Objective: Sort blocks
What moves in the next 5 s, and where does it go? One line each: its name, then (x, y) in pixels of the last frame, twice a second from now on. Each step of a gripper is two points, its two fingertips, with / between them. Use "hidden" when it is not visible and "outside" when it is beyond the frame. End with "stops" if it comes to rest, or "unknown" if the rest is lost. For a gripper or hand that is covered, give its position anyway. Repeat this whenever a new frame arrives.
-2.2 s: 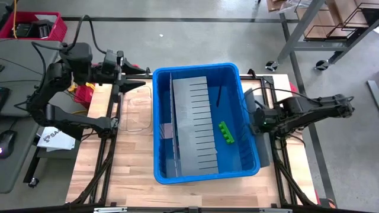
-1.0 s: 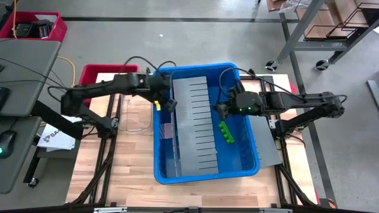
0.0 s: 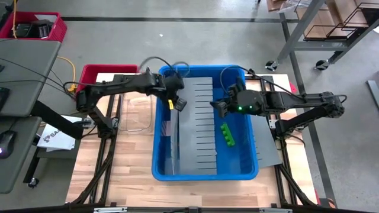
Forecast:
blue plastic bin: (204, 123) (207, 128) (208, 130) (208, 130) (208, 130) (206, 129) (203, 128) (201, 127) (195, 124) (192, 121) (192, 121)
grey slotted divider: (174, 125) (172, 96) (173, 78) (182, 75) (195, 78) (211, 74) (229, 63) (247, 52) (264, 49) (291, 42) (301, 52)
grey slotted divider: (197, 126) (200, 129) (202, 130) (202, 130) (202, 130) (201, 130) (198, 129) (196, 129) (192, 126) (189, 123) (188, 123)
long green brick: (227, 134) (230, 144) (231, 150) (231, 150) (231, 150) (230, 149) (227, 147) (225, 146) (221, 140) (218, 135) (218, 134)
robot's left gripper: (176, 102)/(176, 103) (173, 75)/(173, 75) (156, 63)/(156, 63) (167, 64)/(167, 64) (181, 69)/(181, 69) (165, 68)/(167, 71) (180, 92)/(180, 92) (188, 97)/(188, 97) (166, 99)/(166, 99) (158, 102)/(158, 102) (163, 102)/(163, 102)
robot's right gripper: (210, 103)/(215, 100) (206, 96)/(210, 93) (205, 86)/(207, 80) (202, 85)/(203, 78) (203, 82)/(203, 80) (220, 70)/(220, 70) (265, 38)/(265, 38) (271, 34)/(271, 34) (266, 41)/(266, 41) (292, 38)/(292, 38) (307, 43)/(307, 43)

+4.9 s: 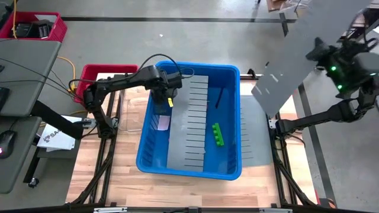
grey slotted divider: (308, 41) (274, 93) (249, 130) (246, 139) (246, 144) stops
long green brick: (218, 134) (218, 134) (218, 134) (218, 134) (218, 134) (217, 133) (215, 130) stops
robot's left gripper: (160, 101)/(160, 101) (164, 103)/(164, 103) (165, 103)/(165, 103) (165, 103)/(165, 103) (169, 99)/(169, 99) (175, 96)/(178, 98) (162, 89)/(170, 91) (158, 94)/(166, 95) (171, 92)/(178, 90) (178, 72)/(184, 73) (133, 77)/(134, 78)
robot's right gripper: (315, 37)/(315, 37) (279, 75)/(279, 75) (249, 110)/(249, 110) (248, 117)/(250, 118) (257, 109)/(262, 110) (255, 98)/(259, 98) (251, 101)/(255, 101) (251, 101)/(255, 100) (249, 101)/(253, 100) (222, 98)/(224, 96) (192, 90)/(196, 89)

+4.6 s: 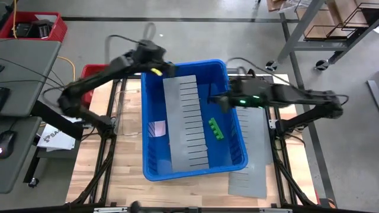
grey slotted divider: (185, 124) (185, 124) (185, 124) (185, 124) (185, 124) (184, 124) (181, 124) (176, 123) (179, 104) (240, 51) (292, 37)
robot's left gripper: (173, 66)/(179, 68) (126, 84)/(127, 85) (132, 106)/(132, 106) (138, 112)/(138, 112) (141, 111)/(141, 111) (141, 110)/(141, 110) (141, 109)/(141, 109) (141, 107)/(141, 107) stops
robot's right gripper: (211, 98)/(214, 95) (194, 89)/(197, 88) (192, 92)/(193, 91) (195, 94)/(204, 94) (194, 99)/(202, 100) (188, 102)/(196, 102) (177, 103)/(183, 104) (175, 105)/(176, 106) (180, 91)/(180, 91) (253, 50)/(253, 50) (306, 37)/(306, 37)

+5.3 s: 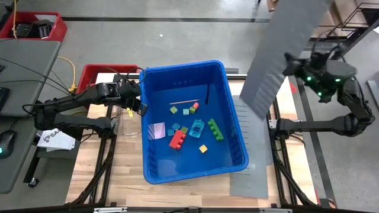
grey slotted divider: (285, 49) (268, 115) (260, 135) (248, 141) (252, 145) stops
teal toy car block: (197, 128) (197, 128) (197, 128) (197, 128) (197, 128) (197, 128) (197, 128) (197, 128) (195, 128) (188, 125) (180, 122)
robot's left gripper: (141, 106)/(141, 106) (141, 106)/(141, 106) (141, 106)/(141, 106) (142, 108)/(142, 108) (139, 110)/(139, 110) (137, 110)/(137, 110) (137, 110)/(137, 110) (137, 110)/(137, 110) (137, 109)/(137, 109) (138, 107)/(138, 107) (133, 94)/(133, 94)
robot's right gripper: (285, 51)/(285, 51) (266, 98)/(266, 98) (260, 116)/(260, 116) (249, 118)/(250, 119) (251, 101)/(256, 102) (199, 106)/(203, 102) (203, 129)/(206, 123) (193, 129)/(193, 122) (195, 128)/(193, 121) (195, 129)/(194, 126) (188, 121)/(188, 119)

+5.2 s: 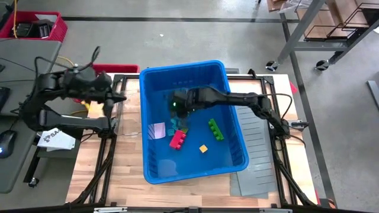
teal toy car block: (176, 121) (147, 108) (134, 107) (130, 106) (134, 124) (134, 108) stops
robot's left gripper: (126, 98)/(126, 98) (115, 109)/(115, 110) (125, 96)/(126, 96) (125, 94)/(125, 95) (125, 93)/(125, 94) (125, 98)/(125, 98) (149, 100)/(151, 102) (176, 107)/(179, 115) (172, 105)/(175, 113) (172, 108)/(175, 114) (174, 110)/(175, 114)
robot's right gripper: (178, 113)/(178, 111) (148, 99)/(149, 98) (131, 102)/(131, 101) (129, 105)/(134, 102) (133, 109)/(138, 106) (137, 94)/(141, 90) (176, 88)/(181, 79) (203, 114)/(209, 105) (210, 129)/(216, 120) (213, 133)/(221, 125) (215, 125)/(225, 120)

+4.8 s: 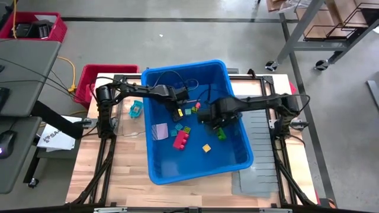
blue plastic bin: (194, 122) (196, 119) (199, 117) stops
long green brick: (218, 129) (220, 128) (222, 128) (222, 127) (213, 128) (204, 124) stops
yellow-green cube: hidden hidden hidden (174, 90) (169, 84) hidden hidden hidden hidden (142, 130) (142, 130)
red brick: (181, 140) (183, 137) (186, 134) (188, 132) stops
robot's left gripper: (173, 110)/(175, 114) (175, 107)/(177, 111) (177, 98)/(179, 102) (175, 91)/(177, 95) (161, 80)/(163, 85) (126, 102)/(129, 106) (122, 111)/(131, 120) (125, 108)/(135, 117) (124, 95)/(132, 107) (125, 106)/(134, 117) (126, 110)/(135, 120)
robot's right gripper: (218, 130)/(227, 124) (206, 118)/(216, 112) (216, 131)/(224, 125) (214, 131)/(222, 126) (211, 128)/(214, 125) (191, 100)/(191, 100) (186, 86)/(187, 85) (196, 114)/(202, 109) (199, 126)/(204, 120) (199, 128)/(204, 122) (198, 123)/(205, 119)

